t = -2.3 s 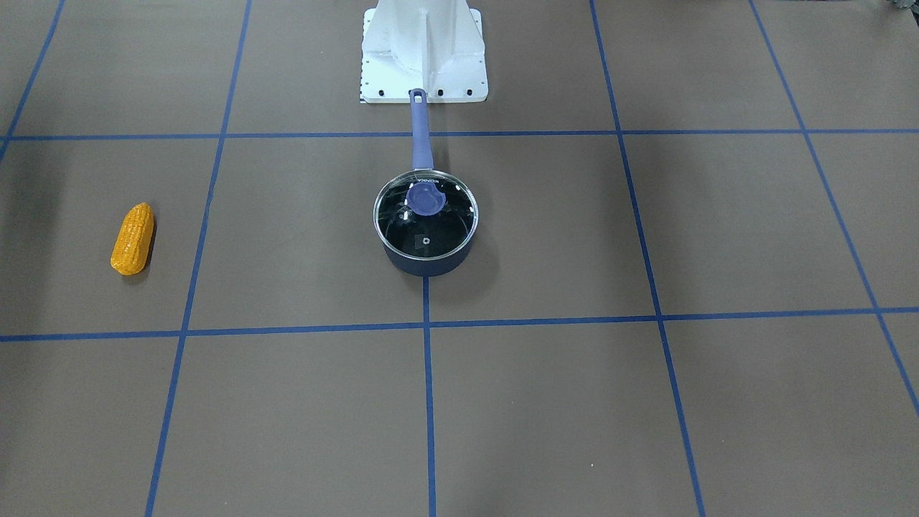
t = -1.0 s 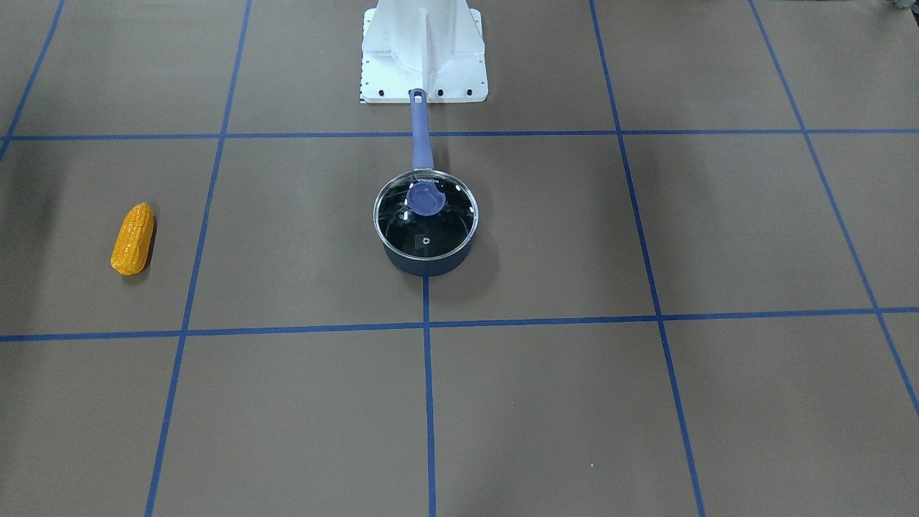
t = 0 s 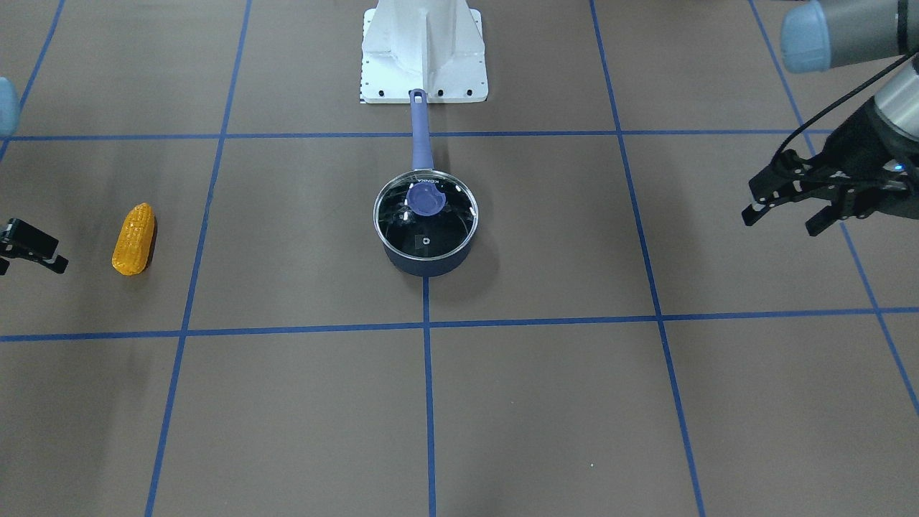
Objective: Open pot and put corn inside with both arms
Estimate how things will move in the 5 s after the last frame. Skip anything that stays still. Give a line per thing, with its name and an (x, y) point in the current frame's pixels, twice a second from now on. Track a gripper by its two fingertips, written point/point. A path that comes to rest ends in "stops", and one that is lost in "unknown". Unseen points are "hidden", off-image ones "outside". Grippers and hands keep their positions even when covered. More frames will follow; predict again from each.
robot's left gripper: (807, 230)/(747, 219) (686, 223)/(628, 216) (591, 198)/(533, 194) (520, 177)/(463, 174) (473, 176)/(416, 176) (459, 190)/(403, 193) (456, 201)/(401, 205) (459, 208)/(405, 211) (460, 206)/(407, 209) (454, 203)/(404, 204) (445, 206)/(409, 206)
robot's right gripper: (62, 268)/(8, 269) (119, 263)/(63, 267) (146, 250)/(91, 256) (150, 245)/(96, 249) (146, 238)/(92, 243) (151, 236)/(101, 241) (154, 237)/(113, 242) (154, 237)/(129, 240) (148, 239)/(125, 241) (137, 243)/(114, 246) (136, 246)/(113, 249)

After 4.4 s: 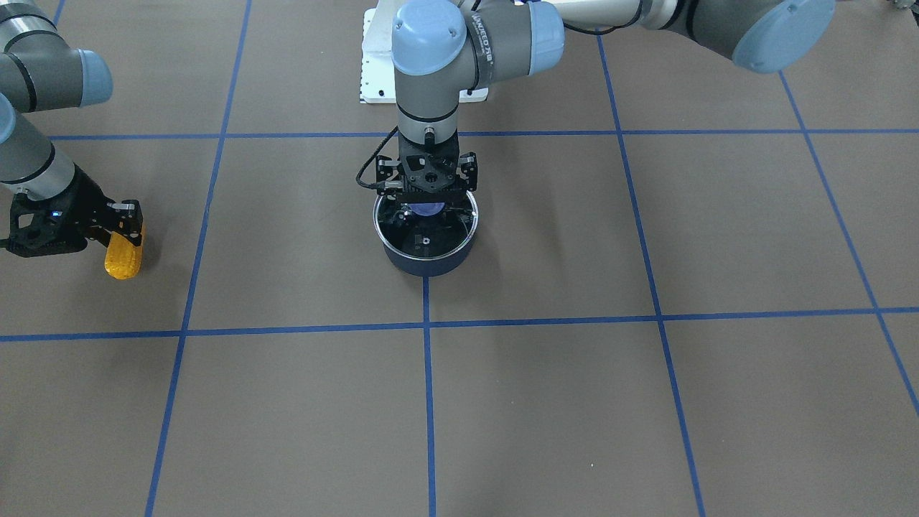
yellow corn cob: (125, 243) (124, 244) (140, 242) (188, 233) (236, 224) (297, 202) (353, 183) (386, 181) (400, 182) (401, 185) (402, 189)
glass lid with blue knob: (427, 213) (426, 213) (450, 213) (521, 213) (591, 213) (662, 226) (722, 237) (745, 239) stops
robot's left gripper: (455, 202)/(403, 204) (446, 206)/(409, 207) (450, 202)/(412, 201) (527, 202)/(489, 196) (623, 209)/(584, 201) (707, 229)/(670, 218) (762, 243)/(727, 232) (778, 239)/(744, 228) stops
robot's right gripper: (138, 242)/(115, 245) (136, 245)/(113, 247) (150, 249)/(126, 251) (177, 241)/(151, 242) (261, 219)/(237, 218) (333, 195)/(309, 192) (388, 179)/(365, 176) (411, 181)/(388, 178) (415, 182)/(392, 179) (415, 184)/(392, 181) (416, 190)/(392, 187)

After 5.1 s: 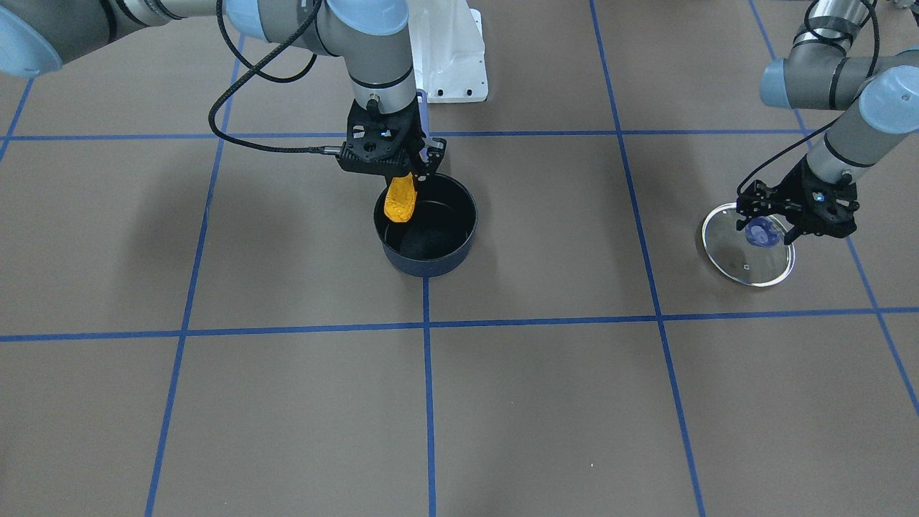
yellow corn cob: (402, 190) (407, 204) (413, 219) (414, 226) stops
robot's left gripper: (783, 241)/(742, 229) (786, 236)/(738, 220) (783, 230)/(736, 213) (786, 230)/(739, 212) (822, 229)/(772, 210) (912, 222)/(856, 200) outside/(905, 195) outside outside outside outside
robot's right gripper: (416, 191)/(393, 188) (420, 208)/(397, 205) (425, 212)/(399, 209) (438, 209)/(385, 203) (377, 250)/(320, 245) (212, 303)/(141, 305) (47, 308)/outside outside outside outside outside

